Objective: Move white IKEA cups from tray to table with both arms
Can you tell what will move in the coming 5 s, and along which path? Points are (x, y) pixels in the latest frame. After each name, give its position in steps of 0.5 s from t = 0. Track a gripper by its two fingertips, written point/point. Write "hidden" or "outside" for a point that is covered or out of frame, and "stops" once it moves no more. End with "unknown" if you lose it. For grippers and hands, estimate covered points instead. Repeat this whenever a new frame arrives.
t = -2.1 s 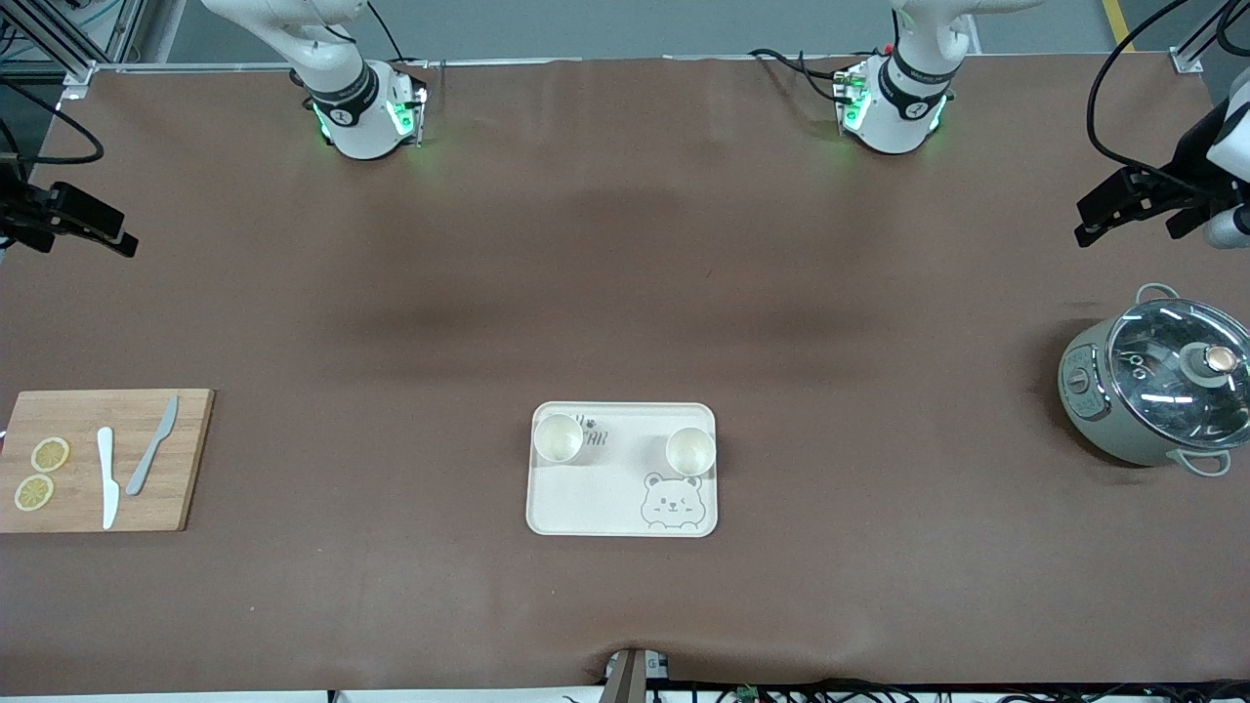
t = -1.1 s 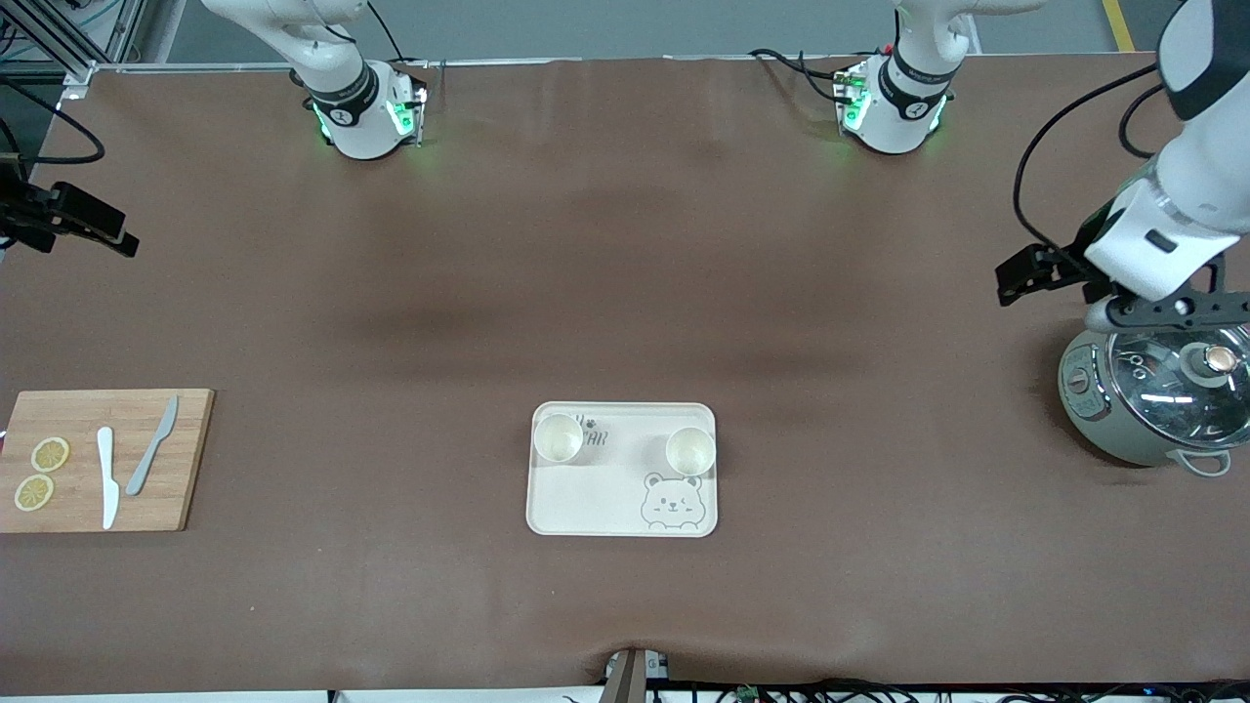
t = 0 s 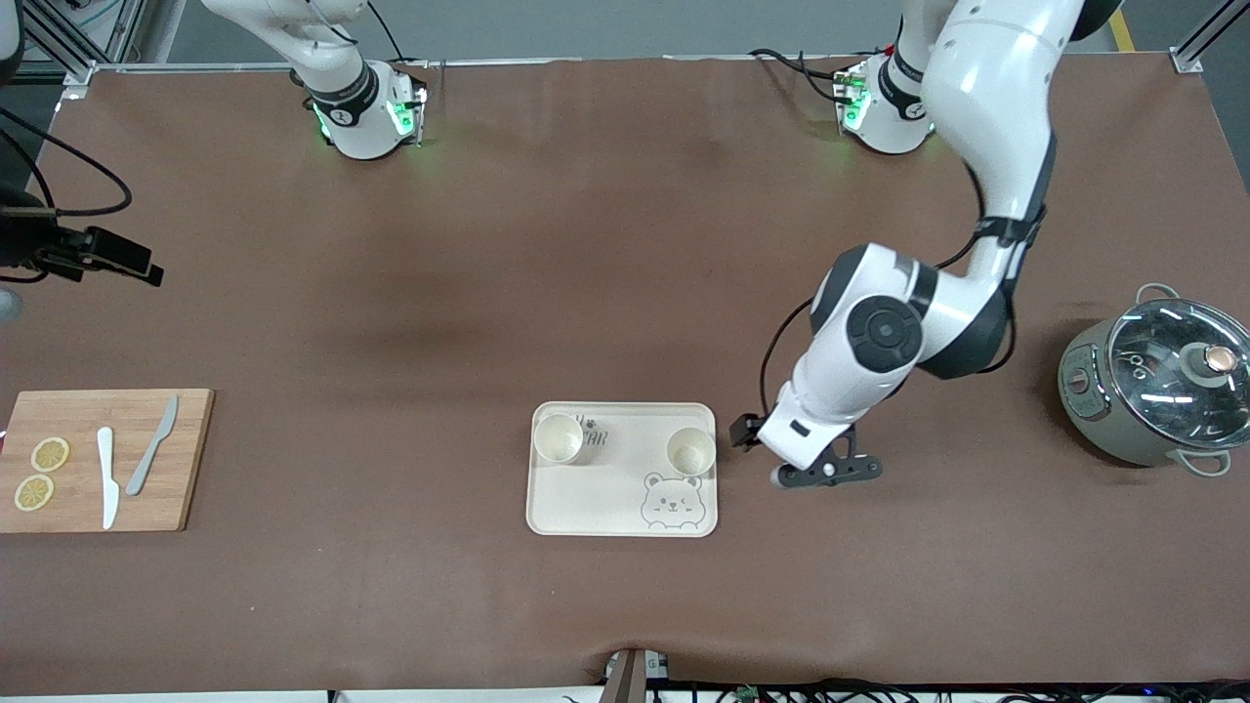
white cup: (559, 437) (559, 437) (559, 437) (559, 437) (559, 437) (559, 437) (559, 437) (559, 435) (559, 430) (559, 425) (500, 407)
white cup: (689, 451) (689, 451) (690, 451) (714, 449) (737, 446) (806, 447) (905, 453) (938, 447) (924, 428) (909, 409) (903, 403)
robot's left gripper: (746, 445)/(805, 439) (704, 471)/(756, 467) (695, 464)/(735, 461) (697, 455)/(700, 455) (716, 453)/(718, 453) (822, 436)/(824, 436) (935, 453)/(937, 452) (991, 439)/(993, 438) (964, 420)/(965, 419) (927, 404)/(928, 403) (919, 402)/(921, 402)
robot's right gripper: (85, 274)/(157, 278) (102, 322)/(172, 326) (164, 366)/(226, 369) (236, 361)/(292, 379) (328, 378)/(383, 398) (444, 414)/(496, 427) (492, 420)/(540, 437) (527, 424)/(570, 443) (537, 428)/(559, 439) (548, 426)/(549, 427) (511, 382)/(513, 383)

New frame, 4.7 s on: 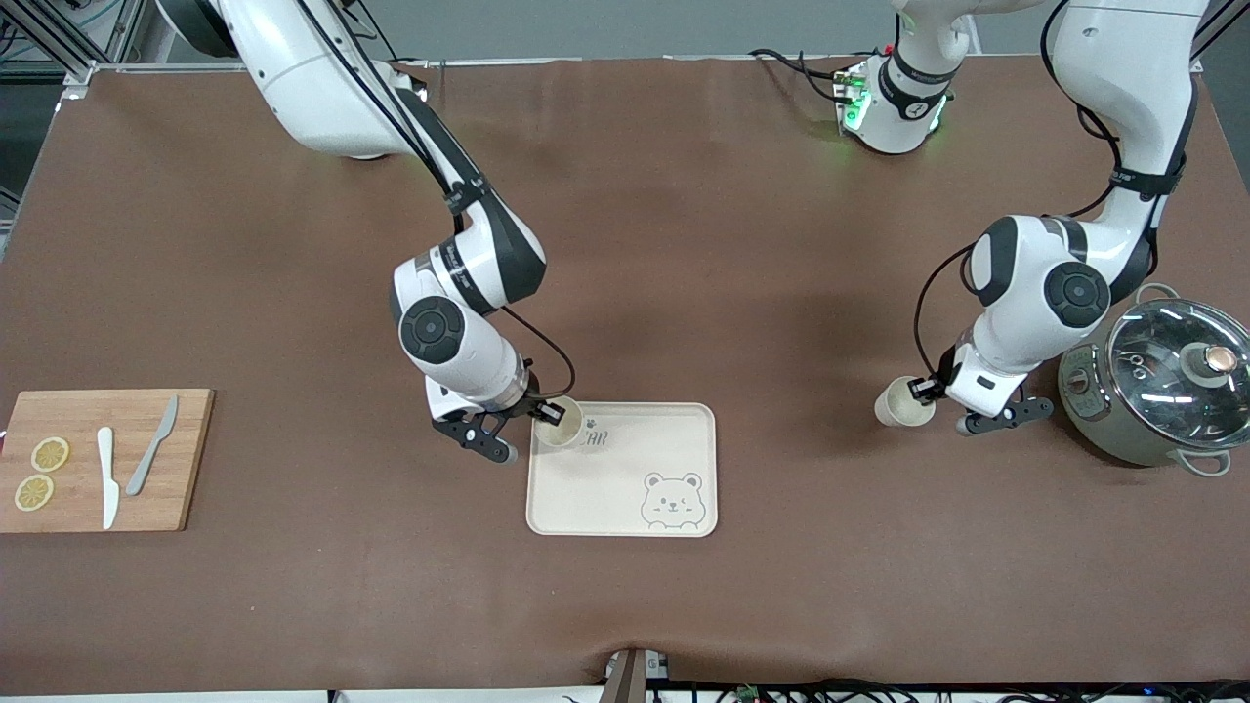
white cup: (559, 424) (471, 399) (384, 375) (326, 356) (306, 346) (285, 335) stops
robot's left gripper: (923, 401)/(925, 401) (916, 406)/(918, 405) (910, 416)/(933, 410) (950, 395)/(1010, 385) (1004, 355)/(1074, 346) (1031, 318)/(1108, 310) (1032, 265)/(1114, 258) (1034, 250)/(1117, 244) (1044, 248)/(1127, 244) (1050, 244)/(1133, 239) (1048, 235)/(1131, 230)
robot's right gripper: (544, 415)/(545, 416) (483, 380)/(484, 380) (367, 362)/(369, 362) (273, 354)/(274, 354) (258, 343)/(259, 343) (258, 336)/(260, 336) (255, 337)/(279, 335) (238, 332)/(285, 326) (161, 350)/(216, 340) (35, 359)/(108, 345) (30, 284)/(105, 281)

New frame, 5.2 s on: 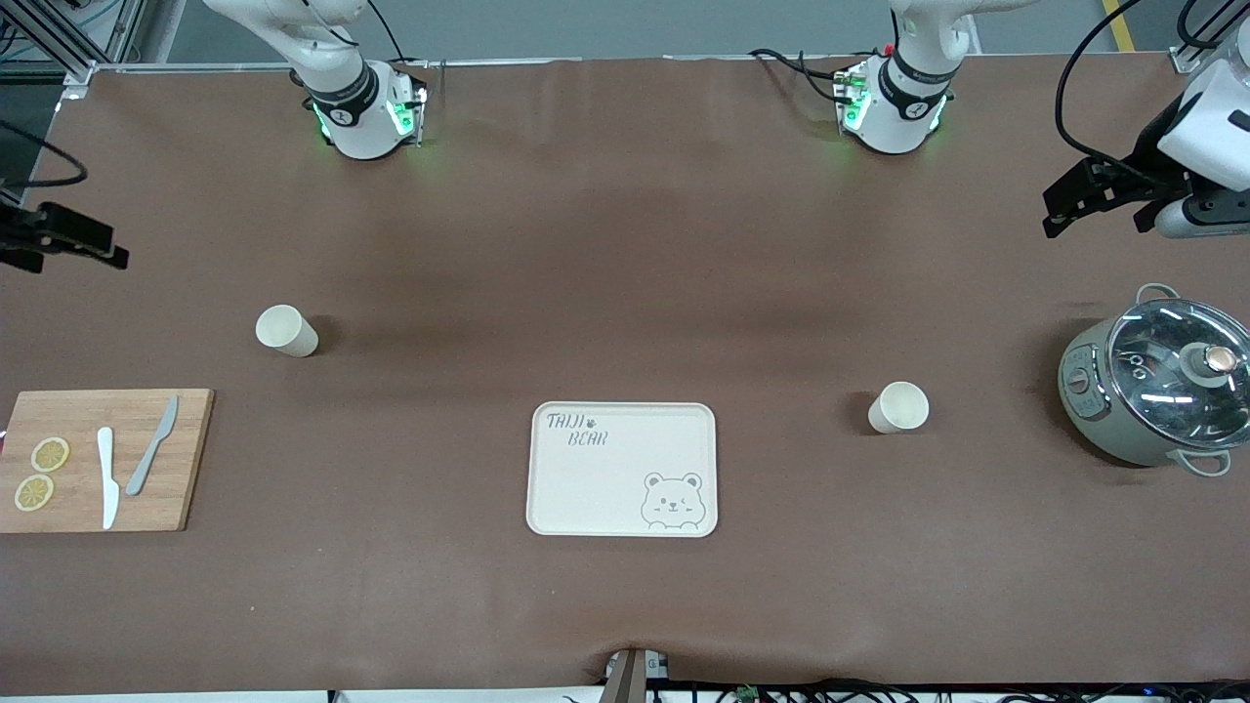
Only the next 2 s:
robot's right gripper: (45, 266)/(123, 262) (68, 250)/(149, 245) (61, 254)/(142, 251) stops

